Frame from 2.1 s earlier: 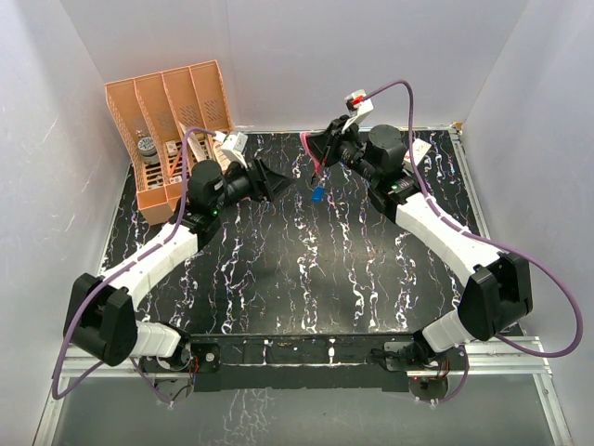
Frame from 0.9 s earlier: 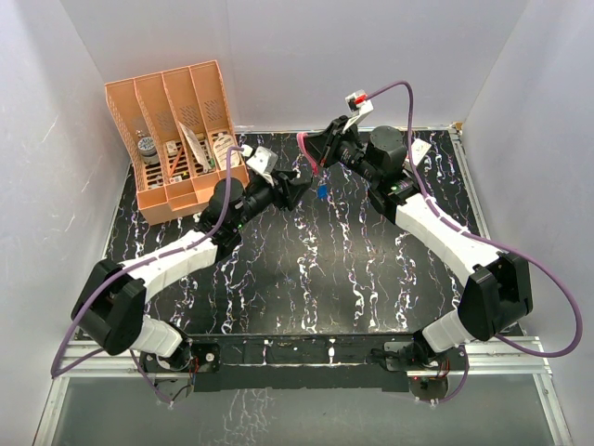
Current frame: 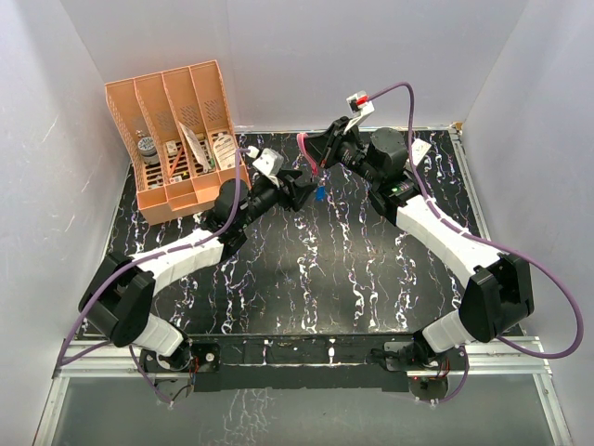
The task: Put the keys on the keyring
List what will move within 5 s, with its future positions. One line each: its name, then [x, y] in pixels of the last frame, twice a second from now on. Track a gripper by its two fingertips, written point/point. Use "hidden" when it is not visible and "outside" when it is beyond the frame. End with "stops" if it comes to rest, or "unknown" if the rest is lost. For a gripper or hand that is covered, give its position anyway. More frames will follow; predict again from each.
keyring with pink strap and keys: [312, 164] [310, 165] [309, 166] [312, 166] [316, 168] [317, 169] [317, 168] [314, 169] [313, 174] [313, 179] [312, 173]
robot's left gripper: [303, 173]/[316, 183] [306, 172]/[314, 178] [310, 175]/[311, 175] [304, 176]/[305, 177] [304, 180]/[305, 180] [305, 182]/[306, 183] [305, 185]/[306, 185] [303, 185]/[303, 186] [303, 181]/[304, 181] [307, 174]/[307, 175] [306, 175]/[307, 175]
robot's right gripper: [298, 140]/[299, 139] [298, 140]/[299, 140] [303, 140]/[304, 139] [317, 136]/[319, 136] [318, 139]/[320, 138] [320, 139]/[322, 139] [321, 140]/[323, 140] [321, 142]/[329, 141] [318, 144]/[328, 142] [312, 160]/[321, 158] [317, 153]/[326, 150]

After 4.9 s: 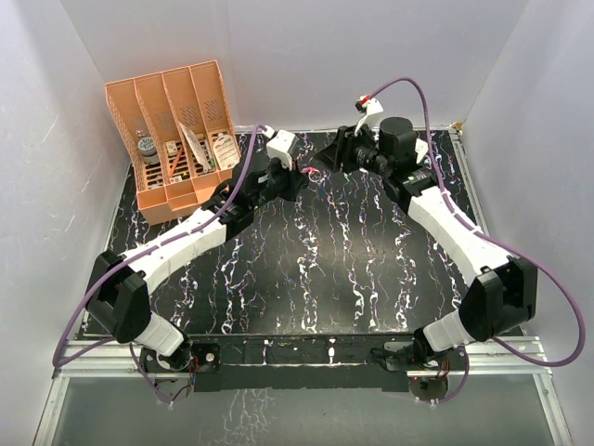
keyring with pink strap and keys: [312, 175] [311, 170] [312, 165] [315, 169] [317, 169] [318, 169] [319, 170] [320, 173] [322, 175] [323, 180] [329, 191]
robot's right gripper: [316, 154]/[326, 151] [316, 160]/[325, 157] [315, 163]/[322, 162] [316, 161]/[321, 160] [315, 162]/[318, 162] [317, 161]/[317, 161] [317, 166]/[318, 166] [318, 169]/[319, 169] [319, 173]/[321, 173] [323, 179]/[324, 179] [326, 187]/[327, 186]

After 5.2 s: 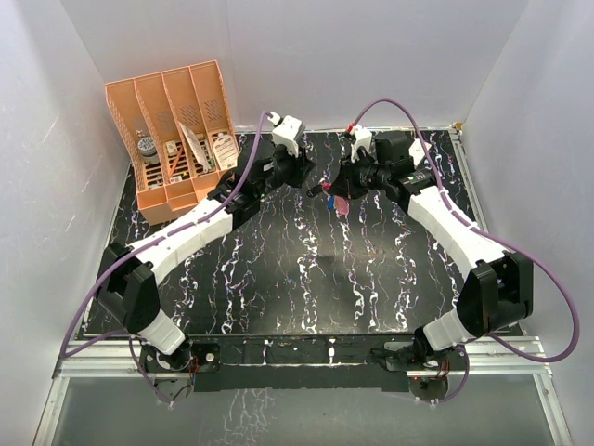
keyring with pink strap and keys: [333, 198] [324, 188] [314, 178] [308, 168] [307, 164] [307, 164] [307, 163] [308, 163] [308, 163] [298, 168] [289, 180]
robot's left gripper: [310, 161]/[314, 163] [306, 162]/[313, 165] [282, 161]/[290, 163] [288, 158]/[293, 158] [299, 159]/[303, 159] [302, 150]/[306, 151] [305, 152]/[309, 152] [307, 150]/[310, 150] [309, 150]/[310, 150] [308, 141]/[308, 141] [297, 171]/[297, 171]
robot's right gripper: [328, 190]/[330, 189] [328, 190]/[329, 190] [314, 169]/[315, 170] [311, 160]/[311, 161] [312, 152]/[312, 153] [313, 153]/[312, 154] [313, 153]/[312, 154] [312, 153]/[312, 155] [311, 155]/[311, 156] [325, 150]/[324, 162] [340, 142]/[347, 151]

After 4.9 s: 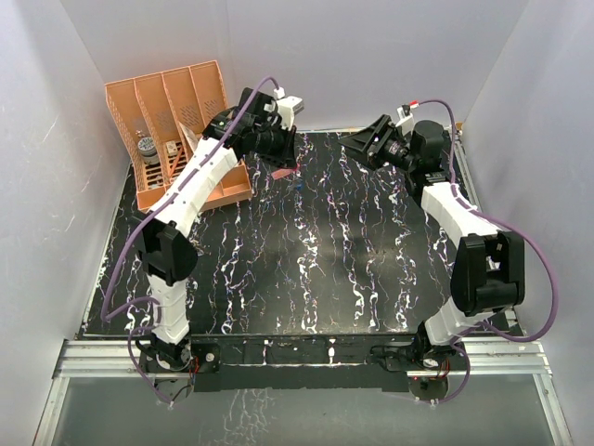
keyring with pink strap and keys: [288, 174] [297, 204] [304, 202] [308, 189] [310, 187] [312, 187] [308, 183] [305, 175] [301, 178] [306, 187] [306, 210]
robot's left gripper: [296, 166]/[297, 167] [301, 195]/[301, 195] [302, 182]/[303, 183] [307, 178]/[307, 178] [309, 178]/[310, 179] [310, 180]/[310, 181] [306, 175]/[306, 176] [305, 162]/[305, 163] [303, 165]/[303, 166] [312, 169]/[313, 170] [312, 205]/[312, 206]
robot's right gripper: [340, 141]/[346, 150] [340, 150]/[349, 158] [340, 154]/[348, 161] [323, 162]/[334, 166] [310, 166]/[322, 168] [309, 169]/[321, 171] [308, 174]/[321, 175] [311, 177]/[325, 178] [313, 176]/[327, 177] [331, 164]/[345, 167] [352, 155]/[366, 159]

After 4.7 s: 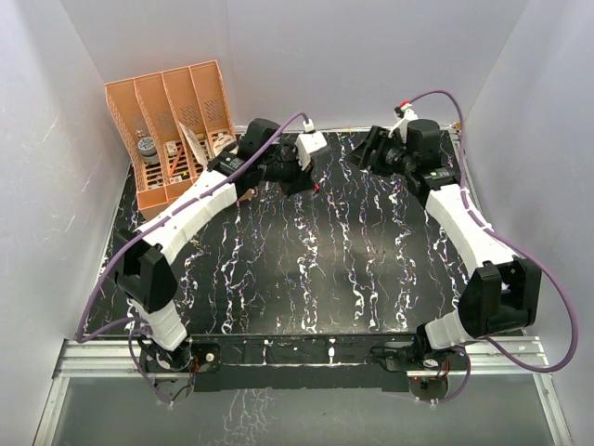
keyring with pink strap and keys: [314, 190] [303, 220] [297, 233] [309, 254] [312, 259] [312, 259] [312, 260] [312, 261] [311, 255] [308, 220] [304, 161]
robot's left gripper: [314, 185]/[314, 186] [311, 210]/[311, 211] [305, 223]/[305, 224] [309, 240]/[311, 243] [296, 206]/[300, 210] [264, 175]/[282, 182] [244, 170]/[276, 177] [239, 172]/[271, 178] [236, 173]/[268, 178] stops
robot's right gripper: [344, 158]/[359, 162] [352, 155]/[367, 160] [355, 157]/[374, 162] [360, 156]/[378, 161] [332, 185]/[349, 185] [301, 233]/[321, 227] [303, 240]/[321, 234] [304, 240]/[316, 236] [307, 241]/[313, 239] [303, 188]/[306, 187] [306, 139]/[310, 139]

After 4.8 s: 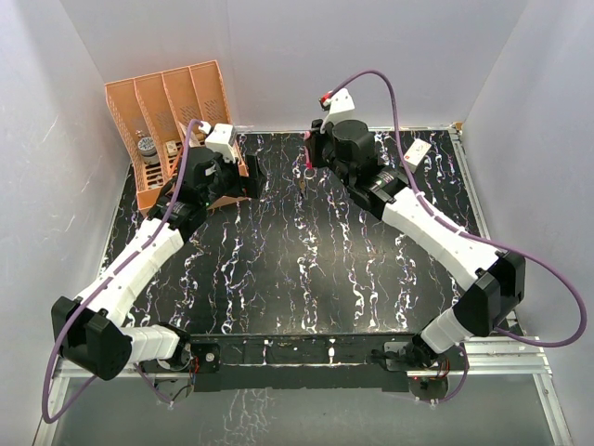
keyring with pink strap and keys: [305, 164] [303, 156] [300, 148] [299, 146] [299, 148] [300, 149] [301, 149] [302, 150] [310, 149] [315, 136] [324, 136]
robot's left gripper: [233, 172]/[265, 176] [245, 166]/[274, 172] [272, 159]/[293, 169] [278, 157]/[297, 166] [285, 157]/[297, 164] [293, 159]/[293, 159] [292, 158]/[293, 159] [291, 157]/[292, 157] [290, 157]/[291, 157] [272, 159]/[292, 166] [263, 157]/[285, 165]
robot's right gripper: [306, 141]/[310, 140] [308, 132]/[312, 131] [300, 127]/[304, 126] [296, 130]/[299, 129] [298, 132]/[301, 131] [301, 133]/[304, 132] [301, 134]/[304, 133] [311, 134]/[314, 134] [313, 132]/[316, 132] [319, 115]/[323, 114] [329, 111]/[333, 111]

